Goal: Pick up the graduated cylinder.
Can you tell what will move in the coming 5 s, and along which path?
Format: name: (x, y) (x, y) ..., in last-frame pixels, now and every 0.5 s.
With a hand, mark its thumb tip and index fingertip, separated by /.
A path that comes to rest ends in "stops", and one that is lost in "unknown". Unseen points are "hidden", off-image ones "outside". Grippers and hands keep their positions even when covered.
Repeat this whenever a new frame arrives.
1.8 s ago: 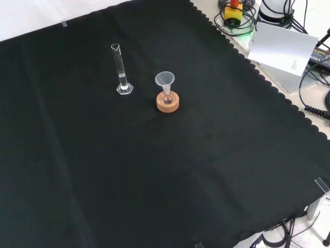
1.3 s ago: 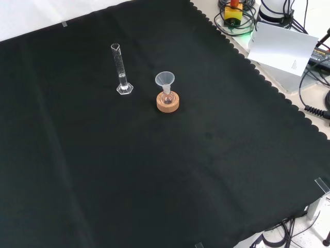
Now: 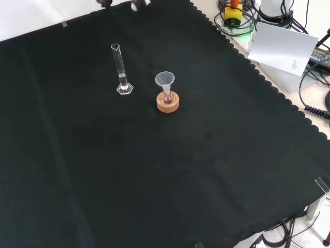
white and black robot hand: (135, 10)/(107, 7) (119, 19)/(90, 17) (119, 22)/(93, 21) outside outside outside (133, 39)/(100, 38) (134, 46)/(103, 48) (134, 55)/(106, 58) (133, 61)/(106, 65) (132, 66)/(107, 70)

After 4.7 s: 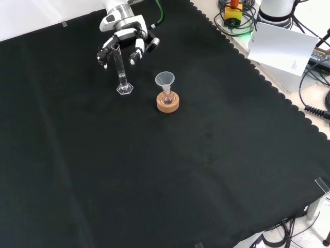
white and black robot hand: (132, 64)/(106, 67) (131, 68)/(108, 72) (132, 70)/(111, 75) (132, 71)/(113, 76) (131, 72)/(114, 78) (130, 71)/(115, 77) (130, 71)/(116, 77) (130, 72)/(116, 78) (129, 73)/(115, 79) (125, 71)/(115, 78) (124, 69)/(115, 75)

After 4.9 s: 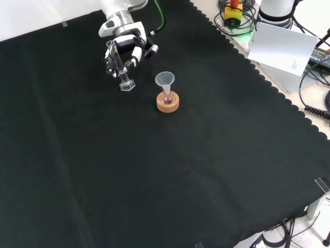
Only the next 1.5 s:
clear graduated cylinder: (120, 66) (117, 60) (121, 55) (128, 50)
white and black robot hand: (124, 70)/(115, 76) (123, 66)/(113, 70) (127, 63)/(115, 64) (135, 58)/(121, 60)

